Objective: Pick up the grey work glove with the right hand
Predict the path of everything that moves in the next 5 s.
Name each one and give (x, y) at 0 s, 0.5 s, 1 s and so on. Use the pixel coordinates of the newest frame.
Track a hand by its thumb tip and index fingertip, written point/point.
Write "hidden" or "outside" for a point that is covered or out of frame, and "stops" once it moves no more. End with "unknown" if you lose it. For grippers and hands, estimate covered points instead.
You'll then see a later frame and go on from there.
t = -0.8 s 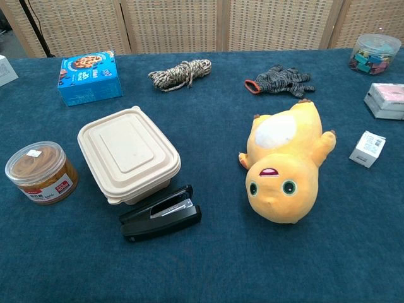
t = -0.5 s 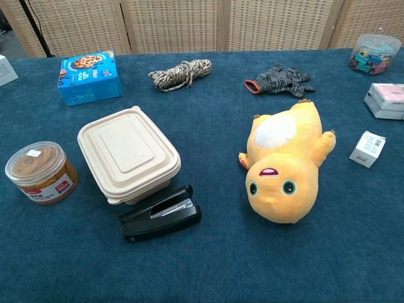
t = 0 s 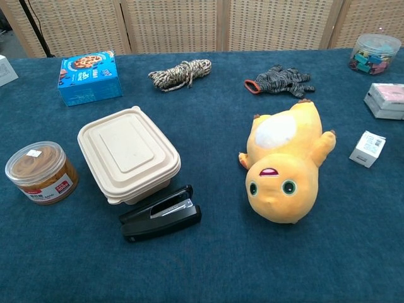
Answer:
grey work glove with orange cuff: (280, 81) (280, 81) (280, 81) (280, 81) (277, 85) (271, 94) (268, 98) (268, 98) (268, 99) (274, 87) (265, 74)
right robot hand: outside outside (313, 87)/(302, 41) (285, 99)/(277, 59) (277, 105)/(270, 77) (269, 101)/(263, 87) (275, 102)/(254, 80) (280, 111)/(247, 79) (282, 109)/(256, 93) (276, 92)/(263, 81) (266, 75)/(254, 65)

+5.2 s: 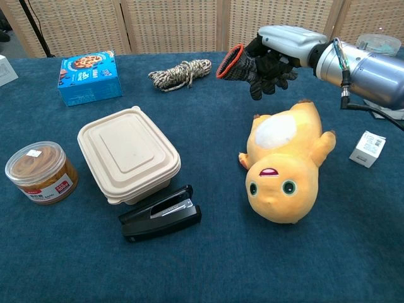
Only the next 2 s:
grey work glove with orange cuff: (257, 70) (239, 58) (232, 57) (222, 65) (215, 59)
left robot hand: outside (6, 122)/(84, 45) (61, 113)/(137, 33) (102, 105)/(162, 33) (123, 116)/(181, 45)
right robot hand: (261, 70)/(246, 59) (247, 58)/(233, 44) (241, 57)/(227, 42) (230, 65)/(216, 49) (224, 60)/(210, 42)

